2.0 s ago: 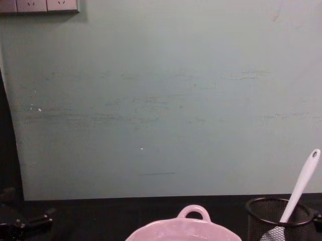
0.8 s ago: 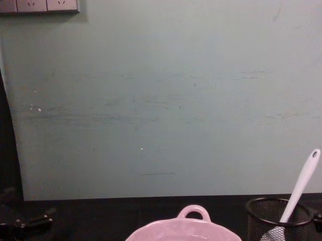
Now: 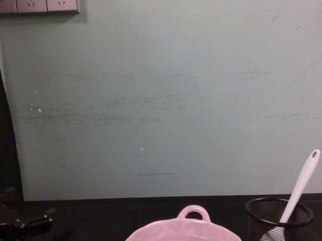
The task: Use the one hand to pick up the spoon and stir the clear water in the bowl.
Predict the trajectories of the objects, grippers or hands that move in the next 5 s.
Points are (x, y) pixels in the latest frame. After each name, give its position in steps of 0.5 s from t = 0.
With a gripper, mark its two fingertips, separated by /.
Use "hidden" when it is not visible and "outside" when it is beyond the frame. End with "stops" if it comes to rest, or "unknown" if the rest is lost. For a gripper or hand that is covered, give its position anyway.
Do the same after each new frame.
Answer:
white spatula spoon: (290, 208) (290, 208) (290, 208) (290, 208) (290, 208) (287, 186) (267, 142) (267, 133) (267, 134) (255, 122) (201, 147)
robot's right gripper: outside (315, 139)/outside (294, 148)/(316, 174) (299, 152)/(315, 168) (313, 154)/(318, 159) (306, 122)/(309, 123) (272, 76)/(275, 76) (264, 67)/(267, 67) (265, 68)/(268, 68) (251, 56)/(254, 55) (186, 79)/(189, 78)

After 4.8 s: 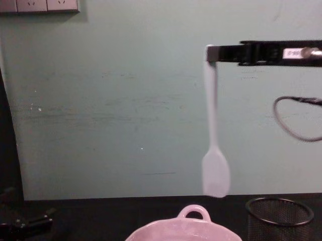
white spatula spoon: (214, 123) (181, 185) (162, 204) (157, 198) (181, 185) (197, 197) (196, 193) (195, 189) (194, 186) (192, 199) (173, 192)
robot's right gripper: (209, 54)/(213, 54) (175, 113)/(178, 113) (159, 132)/(162, 132) (155, 132)/(158, 131) (181, 123)/(184, 123) (194, 132)/(196, 131) (157, 134)/(160, 133) (160, 125)/(163, 125) (193, 124)/(195, 124) (188, 132)/(191, 131) (151, 131)/(154, 130)

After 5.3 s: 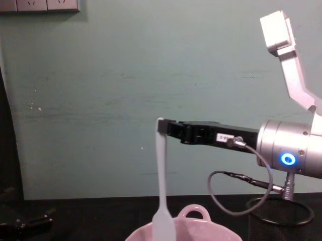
white spatula spoon: (163, 188) (193, 185) (185, 199) (154, 199) (170, 187) (187, 194) (170, 203) (169, 199) (190, 190) (184, 201) (155, 201)
robot's right gripper: (162, 125)/(165, 124) (193, 124)/(195, 124) (184, 133)/(187, 132) (147, 132)/(150, 132) (168, 124)/(171, 124) (190, 130)/(192, 130) (166, 138)/(169, 137) (149, 132)/(152, 131) (185, 125)/(188, 125) (183, 133)/(186, 132) (144, 135)/(147, 135)

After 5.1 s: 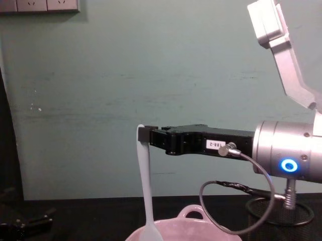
white spatula spoon: (148, 200) (178, 189) (185, 195) (177, 203) (156, 201) (181, 188) (179, 170) (178, 153) (221, 118) (265, 99) (278, 148)
robot's right gripper: (142, 133)/(145, 132) (175, 125)/(178, 125) (203, 131)/(206, 131) (167, 138)/(170, 137) (147, 135)/(150, 134) (186, 129)/(189, 129) (165, 130)/(168, 129) (178, 86)/(181, 85) (229, 13)/(233, 13) (271, 34)/(275, 34) (286, 83)/(290, 84)

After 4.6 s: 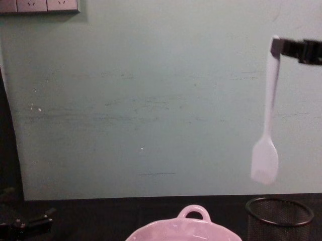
white spatula spoon: (268, 111) (281, 157) (281, 192) (285, 198) (289, 204) (293, 207) (295, 209) stops
robot's right gripper: (276, 47)/(279, 47) (287, 92)/(290, 92) (297, 128)/(300, 130) (312, 143)/(314, 145) (317, 149)/(319, 151) (310, 155)/(319, 162) (303, 167)/outside outside outside (319, 214)/outside (316, 224)/outside

